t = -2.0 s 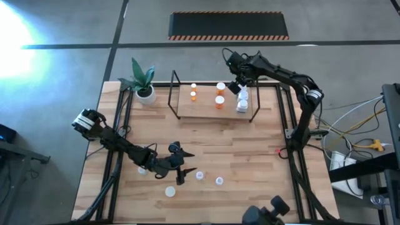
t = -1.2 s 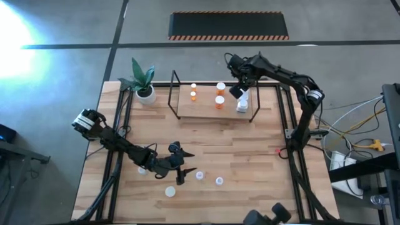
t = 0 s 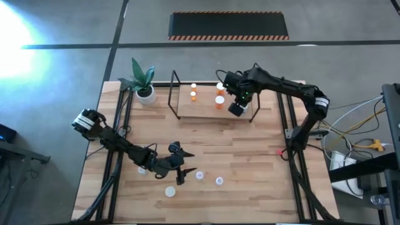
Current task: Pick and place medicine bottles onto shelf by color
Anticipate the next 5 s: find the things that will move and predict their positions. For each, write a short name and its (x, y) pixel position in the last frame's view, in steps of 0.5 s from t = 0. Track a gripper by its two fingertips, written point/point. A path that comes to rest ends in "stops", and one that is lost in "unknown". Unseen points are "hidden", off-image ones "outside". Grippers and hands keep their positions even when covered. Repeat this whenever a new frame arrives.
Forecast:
robot's right gripper: (241, 102)/(241, 102) (243, 103)/(243, 103) (246, 102)/(246, 102) (245, 101)/(245, 101) (231, 104)/(231, 104) (222, 99)/(222, 99) (219, 100)/(219, 100) (221, 97)/(221, 97) (220, 94)/(220, 94) (221, 93)/(221, 92) (224, 89)/(224, 89)

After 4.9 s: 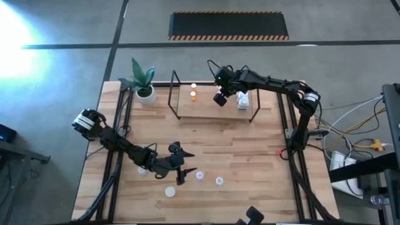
small white bottle: (199, 176) (199, 176) (199, 176) (199, 176) (199, 176) (199, 175) (199, 173) (203, 126) (206, 98) (205, 93) (204, 92)
robot's left gripper: (195, 156)/(197, 168) (193, 159)/(194, 170) (179, 162)/(180, 174) (191, 172)/(191, 184) (202, 167)/(203, 179) (201, 168)/(202, 178) (202, 171)/(202, 177) (207, 126)/(209, 130) (205, 91)/(208, 94) (205, 86)/(209, 89) (203, 86)/(207, 88)
robot's right gripper: (224, 90)/(224, 90) (218, 97)/(218, 97) (222, 148)/(222, 148) (234, 179)/(235, 176) (233, 181)/(235, 173) (233, 179)/(235, 172) (233, 179)/(235, 172) stops

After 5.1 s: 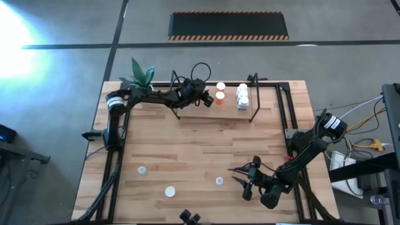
small white bottle: (219, 181) (219, 181) (219, 181) (219, 181) (219, 181) (219, 181) (219, 181) (219, 181) (220, 182) (218, 177) (215, 164)
robot's left gripper: (203, 86)/(207, 89) (202, 85)/(208, 89) (201, 80)/(208, 86) (206, 137)/(206, 148) (217, 172)/(217, 183) (222, 176)/(221, 185) (222, 177)/(221, 184) (222, 177)/(221, 185) (223, 175)/(222, 184) (223, 176)/(222, 185) (220, 171)/(220, 176)
robot's right gripper: (232, 176)/(235, 169) (232, 176)/(235, 169) (232, 176)/(235, 169) (234, 181)/(236, 174) (241, 184)/(243, 177) stops

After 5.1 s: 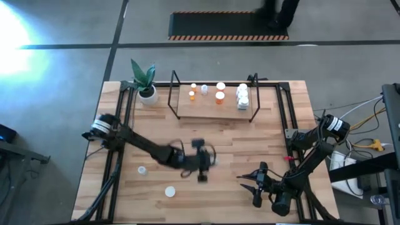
small white bottle: (214, 161) (209, 111) (206, 101) stops
robot's left gripper: (217, 157)/(218, 163) (209, 107)/(212, 111) (205, 97)/(208, 100) (204, 95)/(208, 98) (203, 94)/(208, 99) (203, 91)/(209, 96) (191, 109)/(195, 117) (158, 165)/(159, 174) (147, 188)/(148, 196) (167, 188)/(167, 198) (174, 188)/(173, 203)

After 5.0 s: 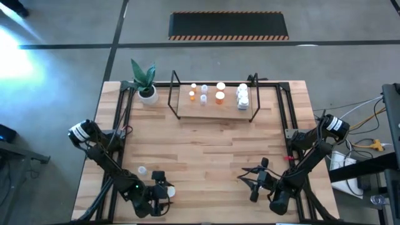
large orange bottle with white cap: (170, 191) (186, 176) (210, 150) (223, 114) (221, 108) stops
robot's left gripper: (174, 188)/(173, 203) (177, 187)/(177, 195) (214, 146)/(215, 153) (224, 109)/(227, 115) (220, 103)/(224, 108) (221, 103)/(225, 108) (219, 101)/(224, 108) (211, 99)/(216, 109) (175, 143)/(176, 155) (137, 171)/(138, 183) (138, 167)/(139, 178)

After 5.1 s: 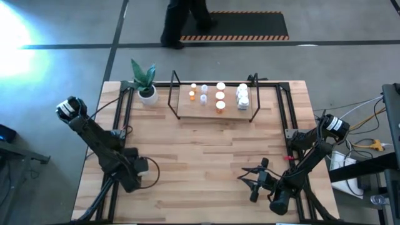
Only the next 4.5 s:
small white bottle: (143, 171) (143, 171) (178, 153) (205, 120) (204, 108) stops
robot's left gripper: (141, 166)/(142, 176) (144, 171)/(145, 176) (182, 158)/(182, 163) (206, 112)/(208, 117) (201, 103)/(204, 106) (201, 104)/(203, 107) (202, 103)/(205, 107) (200, 102)/(204, 108) (189, 108)/(192, 116) (190, 153)/(190, 162)

